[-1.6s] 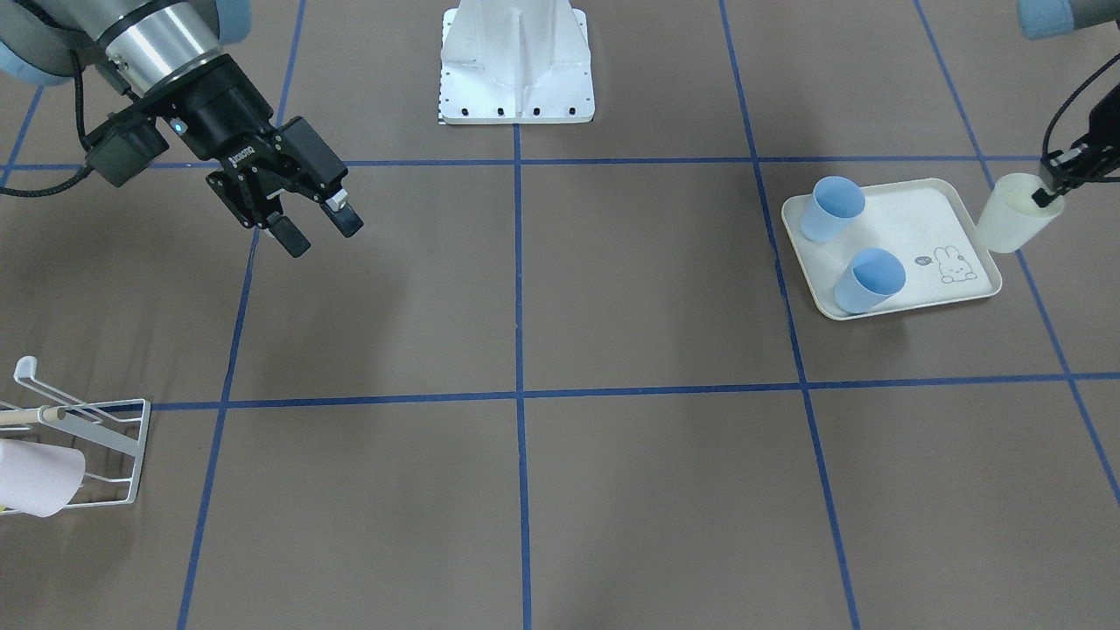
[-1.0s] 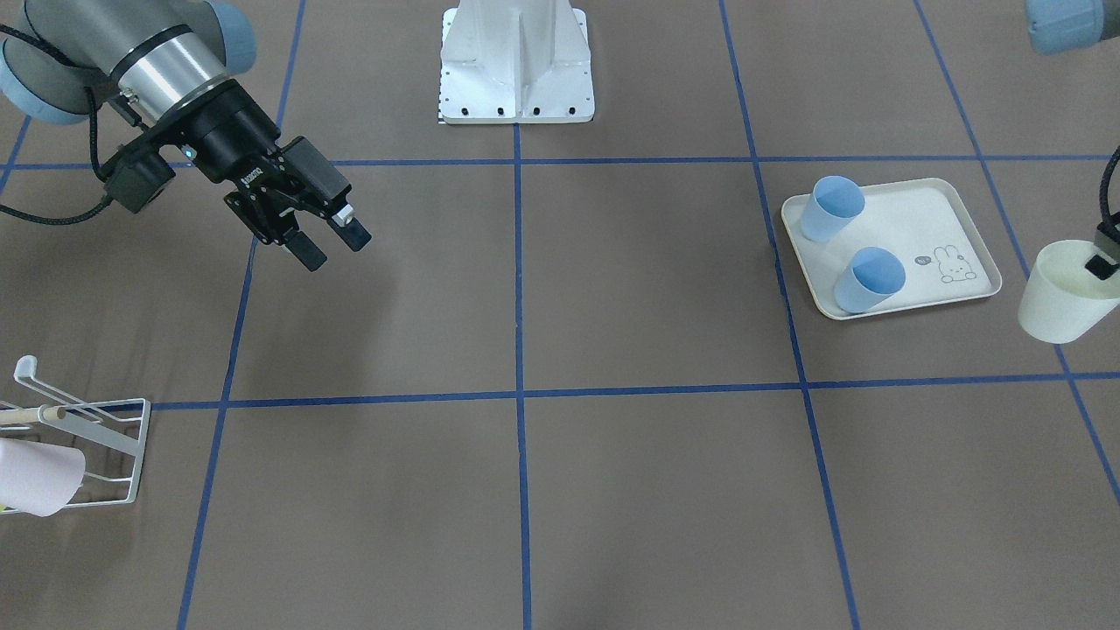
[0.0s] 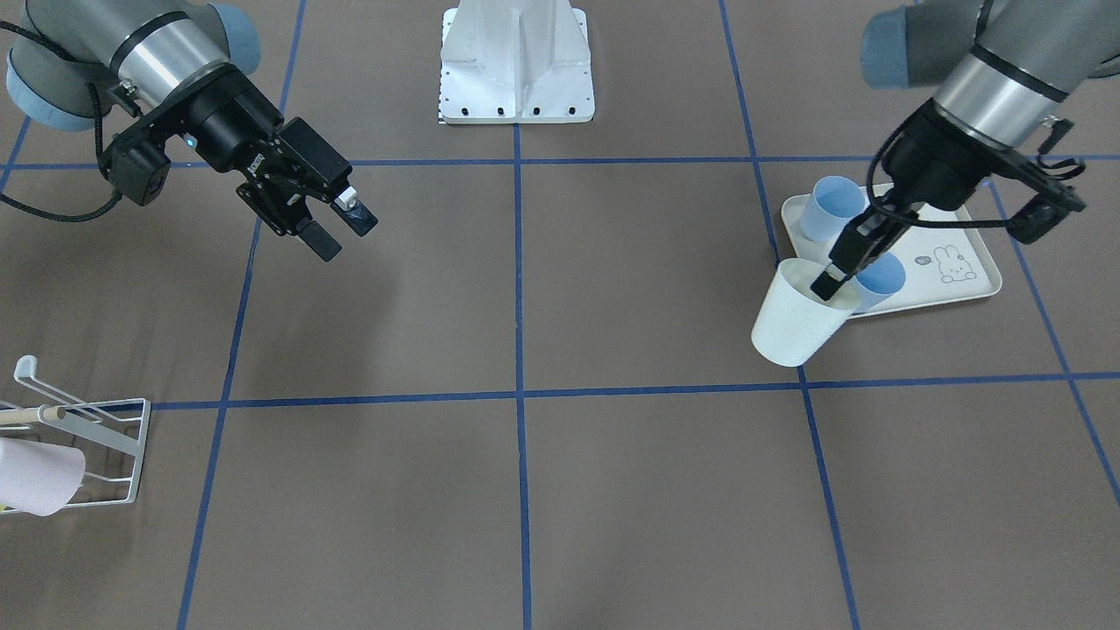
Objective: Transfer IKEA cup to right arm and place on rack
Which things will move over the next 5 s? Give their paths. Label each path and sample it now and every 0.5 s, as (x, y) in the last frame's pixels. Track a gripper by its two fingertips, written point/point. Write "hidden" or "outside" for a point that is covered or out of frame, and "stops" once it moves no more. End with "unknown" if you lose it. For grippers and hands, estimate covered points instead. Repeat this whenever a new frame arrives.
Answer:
cream white cup: (801, 313) (736, 263) (670, 212) (620, 186) (577, 172) (563, 173) (551, 174) (541, 170) (531, 166) (524, 165) (520, 166)
robot's left gripper: (765, 285)/(765, 286) (700, 255)/(701, 255) (648, 204)/(650, 203) (607, 177)/(608, 176) (565, 171)/(566, 170) (553, 174)/(554, 173) (545, 170)/(546, 170) (534, 166)/(535, 166) (525, 163)/(526, 162) (518, 163)/(519, 162) (516, 167)/(517, 166)
robot's right gripper: (379, 227)/(348, 252) (464, 188)/(438, 218) (498, 152)/(485, 185) (500, 160)/(490, 192) (504, 167)/(493, 197) (506, 174)/(495, 202) (509, 176)/(496, 204) (524, 177)/(510, 205) stops

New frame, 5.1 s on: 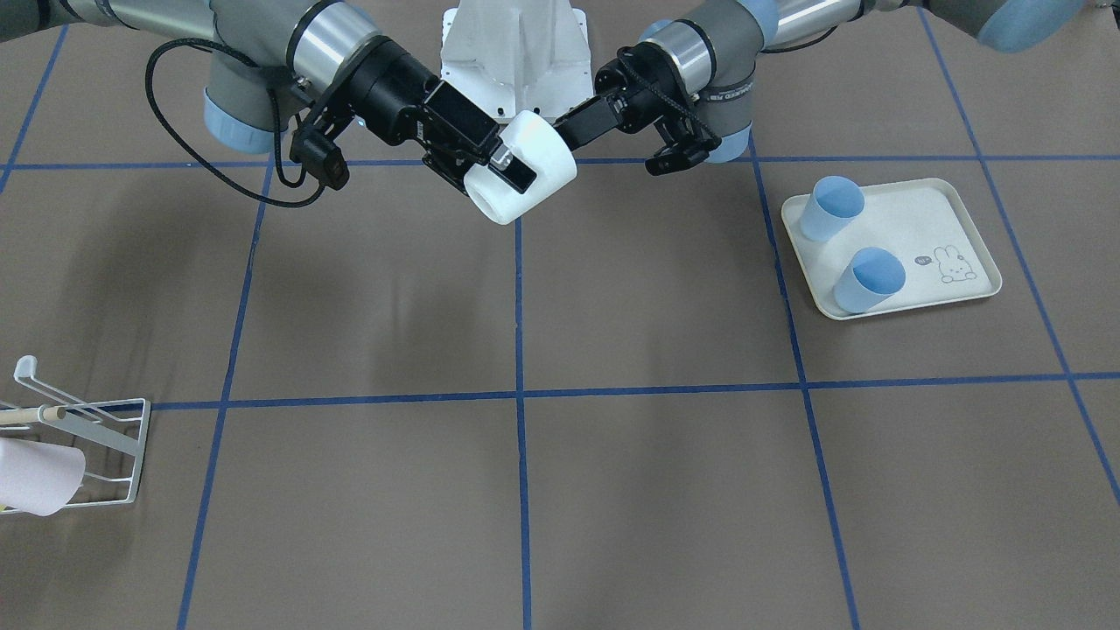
cream white cup: (520, 166) (512, 177) (504, 187) (367, 247) (224, 309) (91, 367) hidden hidden hidden hidden hidden
robot's left gripper: (516, 167)/(517, 166) (517, 168)/(535, 160) (523, 165)/(552, 153) (540, 183)/(557, 155) (589, 209)/(586, 170) (649, 211)/(622, 172) (688, 229)/(654, 201) (694, 236)/(658, 211) (741, 248)/(700, 227) (839, 264)/(786, 254) (925, 267)/(864, 260)
robot's right gripper: (531, 185)/(518, 208) (529, 189)/(519, 208) (501, 215)/(492, 235) (415, 303)/(401, 322) (231, 383)/(201, 395) outside outside outside outside outside outside

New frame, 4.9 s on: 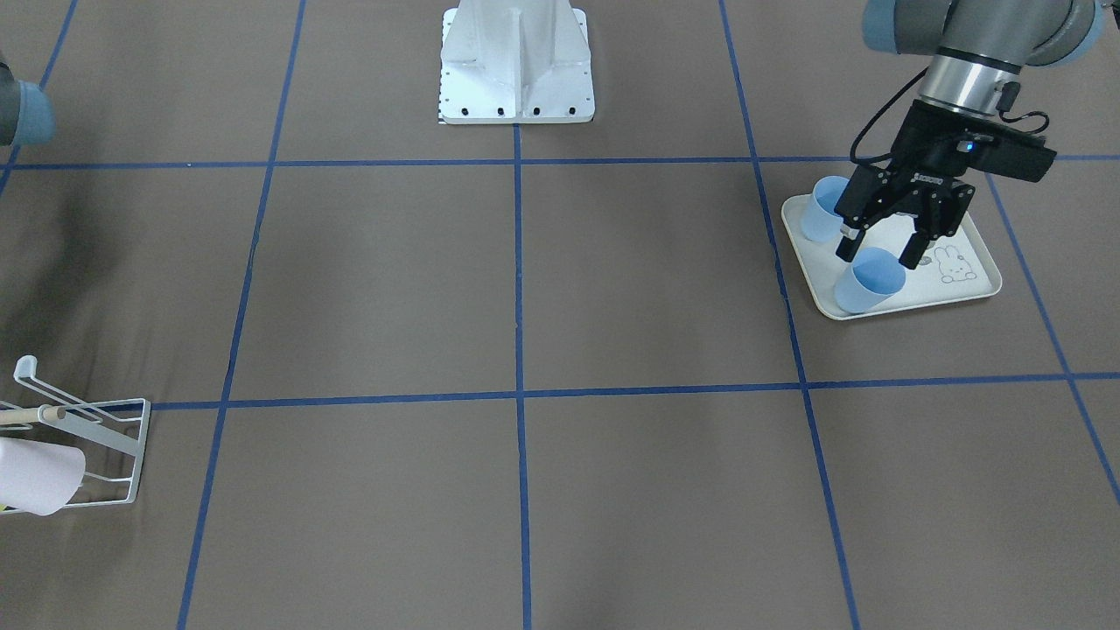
robot's left gripper: (916, 267)/(855, 260) (955, 264)/(892, 259) (957, 264)/(894, 259) (957, 264)/(894, 259) (957, 264)/(894, 259) (957, 265)/(894, 260) (957, 264)/(894, 258) (970, 259)/(908, 253) (1017, 254)/(952, 247) (1020, 231)/(959, 223) (970, 207)/(920, 207)
robot's right gripper: outside outside outside outside outside outside outside outside outside outside (85, 289)/(24, 307)

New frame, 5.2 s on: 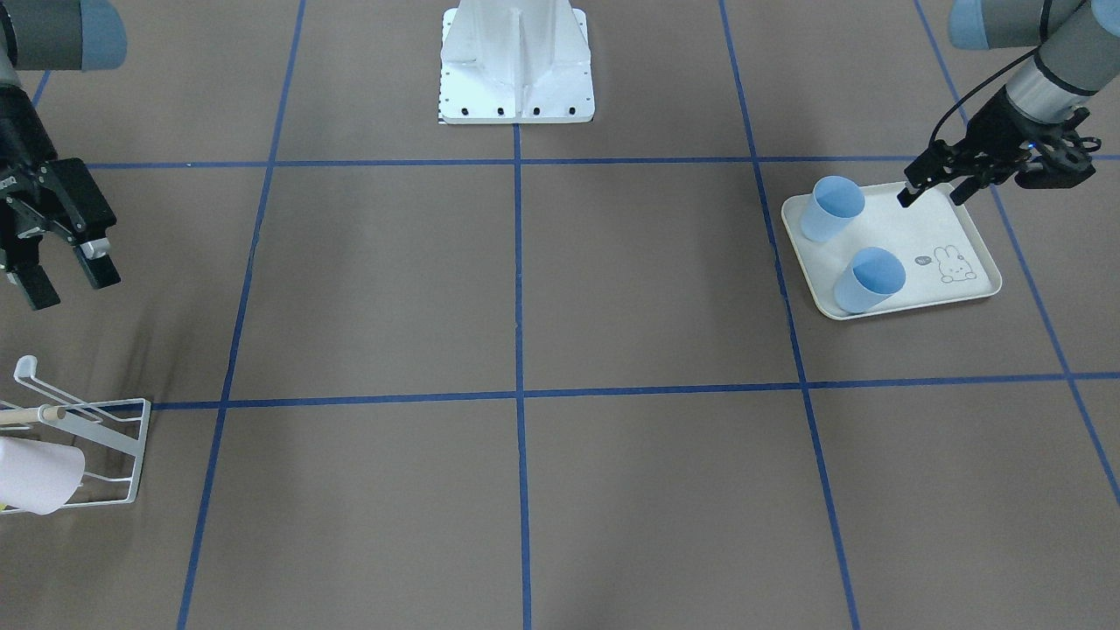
light blue cup: (831, 208) (831, 208) (831, 208) (831, 208) (831, 208) (843, 196) (862, 176) (849, 177) (766, 221) (710, 240) (673, 241)
robot's left gripper: (932, 196)/(884, 198) (895, 184)/(848, 186) (890, 186)/(843, 189) (884, 190)/(839, 193) (869, 194)/(835, 196) (852, 199)/(850, 199) (871, 180)/(870, 180) (888, 163)/(886, 163) (806, 205)/(805, 206) (711, 248)/(710, 249) (684, 267)/(684, 267)
robot's right gripper: (137, 283)/(84, 304) (194, 271)/(147, 294) (204, 270)/(157, 293) (208, 272)/(161, 294) (210, 273)/(162, 295) (213, 277)/(165, 298) (224, 280)/(176, 301) (242, 273)/(197, 296) (293, 265)/(262, 288) (374, 255)/(349, 277) (447, 228)/(427, 251)

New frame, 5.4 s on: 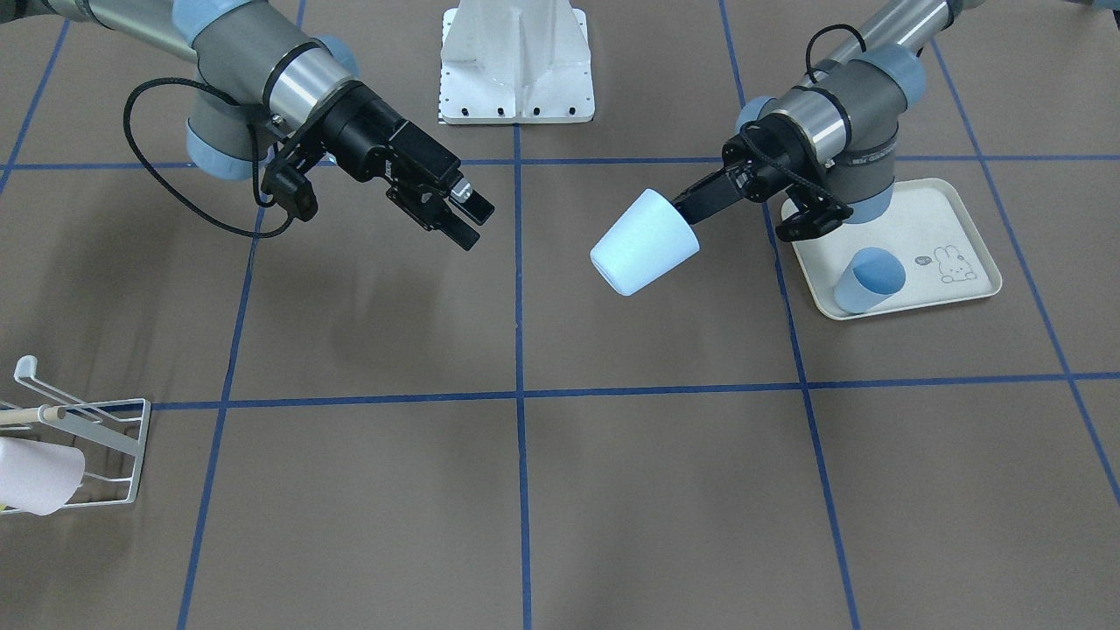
light blue cup: (646, 241) (620, 230) (594, 219) (569, 208) (551, 209) (533, 210) (518, 210) (516, 209) (515, 208) (510, 204) (507, 203)
robot's left gripper: (640, 239)/(641, 239) (598, 218)/(599, 218) (576, 209)/(577, 209) (560, 204)/(561, 204) (540, 198)/(541, 198) (524, 196)/(525, 196) (514, 206)/(514, 206) (514, 206)/(514, 206) (512, 204)/(513, 204) (505, 199)/(506, 199) (503, 200)/(504, 200)
robot's right gripper: (489, 218)/(475, 243) (502, 215)/(491, 239) (505, 207)/(497, 233) (509, 204)/(501, 231) (511, 205)/(503, 232) (512, 205)/(504, 231) (513, 204)/(505, 230) (511, 209)/(503, 235) (508, 214)/(500, 240) stops

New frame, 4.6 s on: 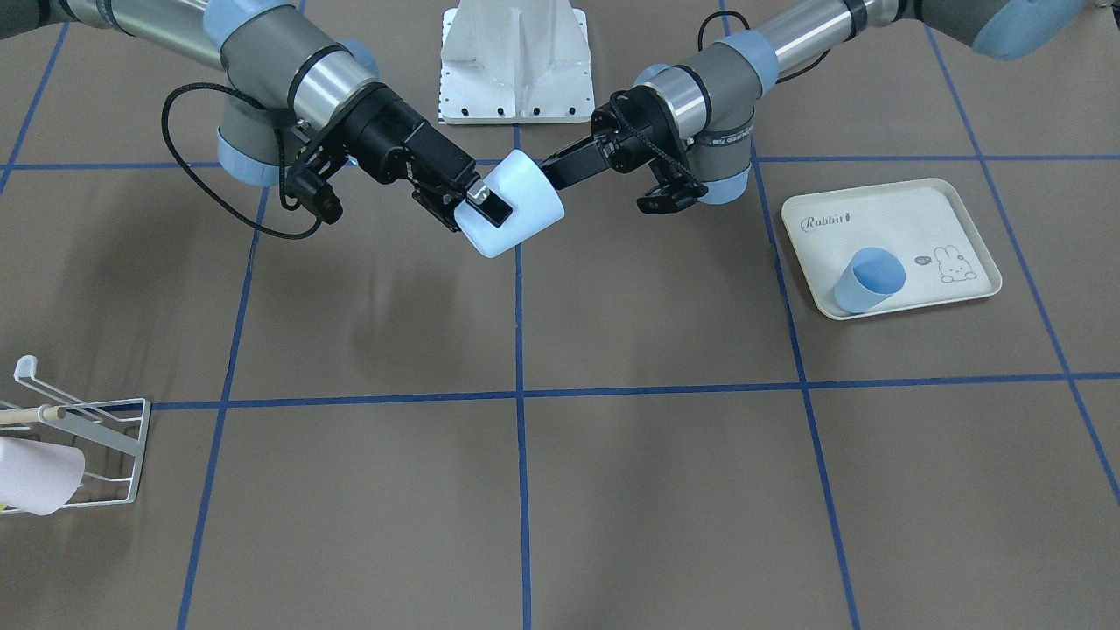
light blue cup: (509, 203) (506, 203) (503, 203) (492, 208) (402, 263) (311, 318) (211, 350) (99, 359) (5, 366) hidden hidden
robot's left gripper: (503, 198)/(504, 198) (504, 201)/(505, 200) (502, 200)/(506, 199) (512, 198)/(533, 188) (535, 207)/(557, 191) (594, 231)/(601, 198) (658, 234)/(637, 199) (742, 219)/(701, 193) (816, 227)/(769, 212) (891, 231)/(838, 221) (907, 231)/(852, 222)
robot's right gripper: (507, 220)/(499, 245) (509, 221)/(501, 244) (513, 227)/(507, 243) (491, 231)/(488, 248) (427, 267)/(423, 289) (328, 318)/(314, 343) (231, 388)/(194, 401) (95, 396)/(40, 397) outside outside outside

